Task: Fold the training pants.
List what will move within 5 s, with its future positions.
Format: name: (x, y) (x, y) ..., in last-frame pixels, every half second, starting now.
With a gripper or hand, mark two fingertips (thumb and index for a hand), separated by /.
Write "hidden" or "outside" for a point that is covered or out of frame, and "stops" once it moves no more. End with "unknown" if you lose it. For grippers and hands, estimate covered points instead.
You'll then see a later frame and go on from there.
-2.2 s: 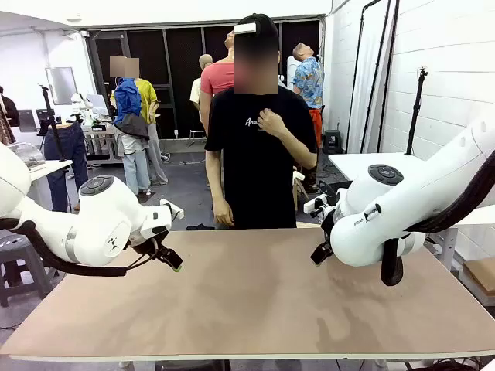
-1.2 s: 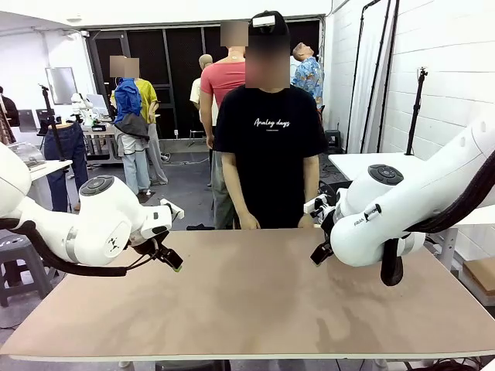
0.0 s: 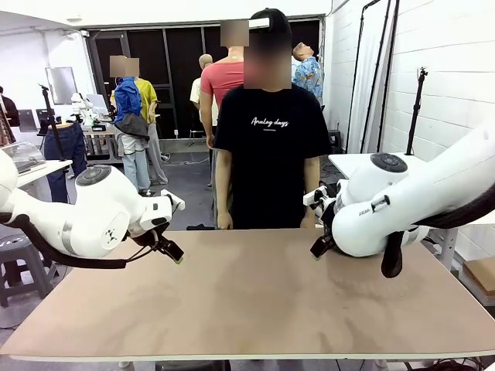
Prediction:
gray training pants: hidden (359, 221) (359, 221) (359, 221) (359, 221) (359, 221) (359, 221) (359, 221) (357, 206) (309, 131) (275, 101)
hand on the left: (232, 228)/(228, 233) (228, 231)/(224, 237) (234, 230)/(230, 236) (241, 230)/(236, 236) (274, 213)/(278, 219) (327, 186)/(342, 191) (345, 196)/(359, 199) (356, 214)/(365, 216) (347, 188)/(357, 185) (284, 113)/(295, 124) (243, 81)/(254, 97)
hand on the right: (301, 227)/(304, 233) (295, 227)/(299, 234) (300, 227)/(303, 233) (307, 227)/(310, 233) (313, 225)/(316, 231) (318, 223)/(321, 229) (317, 223)/(320, 228) (316, 223)/(319, 227) (316, 222)/(319, 227) (315, 200)/(320, 206) (309, 177)/(313, 184)
robot's left gripper: (179, 261)/(158, 248) (170, 242)/(148, 229) (169, 233)/(146, 218) (169, 224)/(145, 208) (166, 227)/(142, 211) (164, 223)/(139, 209) stops
robot's right gripper: (337, 242)/(315, 256) (346, 219)/(324, 234) (351, 210)/(329, 226) (351, 204)/(330, 221) (359, 203)/(337, 219) stops

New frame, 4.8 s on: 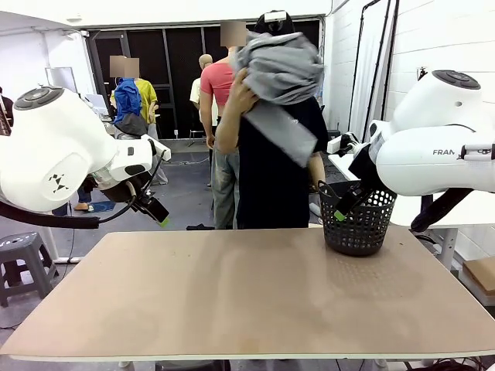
gray training pants: (280, 87) (268, 122) (256, 157) (259, 174) (261, 169) (262, 170) (255, 175) (259, 189) (265, 205) (270, 220) (266, 234)
hand on the left: (246, 69)/(257, 87) (240, 100)/(249, 114) (233, 132)/(241, 141) (227, 161)/(231, 167) (225, 168)/(225, 177) (242, 129)/(246, 139) (244, 105)/(249, 115) (246, 111)/(251, 118) (252, 126)/(255, 136) (261, 142)/(261, 157) (246, 157)/(247, 169)
hand on the right: (314, 186)/(320, 193) (301, 163)/(303, 171) (287, 141)/(286, 148) (291, 121)/(284, 129) (293, 117)/(288, 123) (281, 121)/(278, 127) (262, 146)/(262, 153) (274, 151)/(271, 157) (275, 150)/(272, 161) (262, 147)/(263, 167) (273, 160)/(272, 176)

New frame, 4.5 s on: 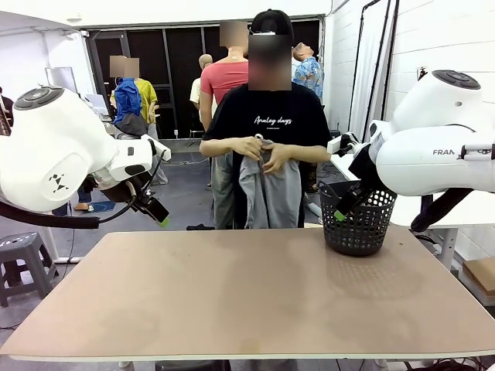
gray training pants: (270, 220) (266, 234) (263, 249) (256, 233) (246, 197) (242, 169) (246, 155) (250, 151) (253, 162) (261, 166) (256, 165)
hand on the left: (261, 142)/(261, 157) (246, 157)/(247, 169) (231, 173)/(233, 181) (219, 152)/(222, 161) (208, 107)/(212, 121) (201, 74)/(205, 89) (201, 58)/(202, 69) (209, 53)/(210, 63) (230, 67)/(234, 77) (239, 92)/(250, 101) (226, 83)/(230, 99)
hand on the right: (262, 147)/(263, 167) (273, 160)/(272, 176) (285, 174)/(281, 184) (290, 152)/(285, 163) (292, 107)/(287, 121) (290, 71)/(285, 89) (284, 48)/(277, 70) (277, 44)/(269, 64) (269, 69)/(260, 80) (273, 77)/(267, 87) (269, 80)/(263, 87)

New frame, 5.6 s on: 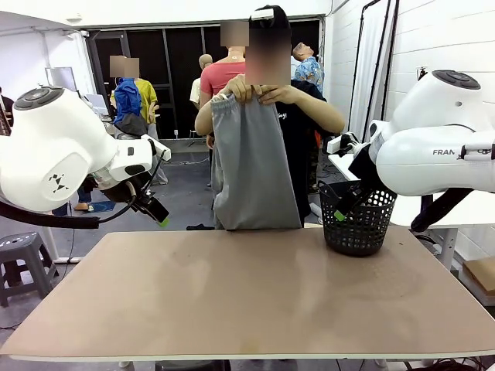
gray training pants: (254, 170) (247, 159) (246, 158) (246, 164) (246, 183) (242, 194) (238, 186) (239, 172) (242, 167) (245, 165) (249, 162)
hand on the left: (254, 85)/(251, 100) (249, 61)/(246, 78) (248, 60)/(244, 78) (253, 75)/(250, 90) (245, 105)/(244, 118) (238, 122)/(237, 136) (249, 113)/(242, 130) (264, 95)/(249, 116) (268, 90)/(254, 110) (269, 88)/(259, 107) (270, 85)/(264, 103)
hand on the right: (262, 87)/(258, 97) (285, 171)/(284, 181) (289, 193)/(291, 205) (276, 125)/(273, 135) (262, 107)/(254, 116) (254, 122)/(245, 131) (271, 154)/(266, 162) (307, 207)/(308, 213) (315, 216)/(318, 223) (317, 214)/(319, 222) (318, 212)/(321, 221)

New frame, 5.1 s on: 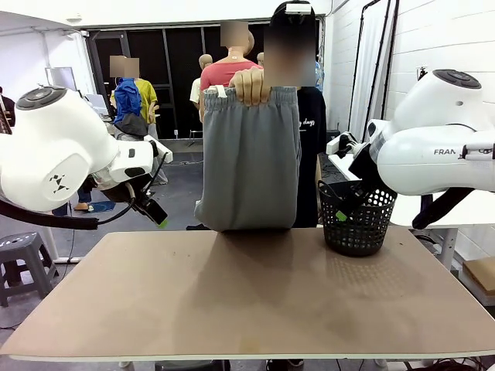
gray training pants: (250, 162) (251, 163) (253, 166) (253, 172) (254, 179) (255, 183) (257, 186) stops
hand on the left: (270, 85)/(265, 103) (275, 89)/(268, 107) (279, 96)/(270, 115) (280, 104)/(271, 122) (280, 112)/(271, 129) (282, 118)/(274, 135) (284, 122)/(276, 139) (286, 123)/(277, 140) (288, 124)/(278, 141) (290, 125)/(279, 142) (295, 123)/(280, 142)
robot's left gripper: (163, 224)/(139, 208) (155, 222)/(144, 196) (154, 217)/(152, 190) (154, 216)/(152, 189) (168, 218)/(169, 193) (184, 217)/(186, 194) (193, 213)/(194, 190) (206, 213)/(208, 191) (216, 208)/(216, 187) (226, 202)/(228, 182) (234, 193)/(235, 173)
robot's right gripper: (360, 199)/(340, 217) (360, 189)/(351, 213) (351, 187)/(352, 213) (352, 185)/(353, 211) (336, 190)/(337, 214) (323, 189)/(324, 212) (316, 188)/(316, 210) (306, 189)/(307, 211) (298, 183)/(300, 205) (291, 176)/(294, 198) (281, 168)/(288, 189)

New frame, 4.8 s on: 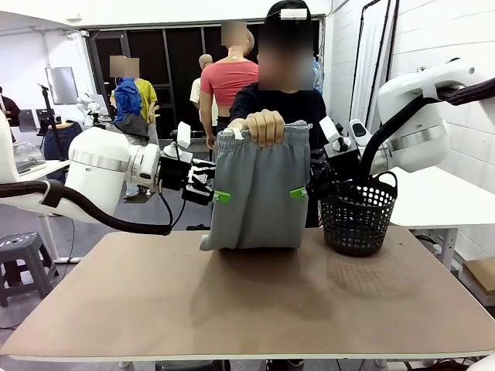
hand on the left: (291, 125)/(279, 142) (301, 120)/(280, 142) (297, 117)/(279, 142) (292, 116)/(282, 142) (292, 116)/(280, 141) (294, 111)/(280, 134) (295, 107)/(281, 126) (273, 114)/(261, 129) (219, 171)/(213, 178) (233, 217)/(229, 224) (224, 219)/(220, 225)
hand on the right: outside outside (319, 219)/(322, 226) (317, 219)/(320, 226) (317, 220)/(320, 226) (316, 220)/(320, 226) (316, 220)/(319, 226) (315, 220)/(319, 227) (315, 218)/(317, 225) (302, 218)/(301, 226) outside
robot's left gripper: (231, 197)/(233, 177) (238, 186)/(239, 166) (242, 177)/(243, 159) (244, 178)/(244, 164) (247, 173)/(247, 167) (247, 170)/(247, 170) stops
robot's right gripper: (284, 172)/(289, 193) (279, 161)/(288, 182) (277, 154)/(284, 174) (276, 156)/(281, 171) (273, 162)/(275, 166) stops

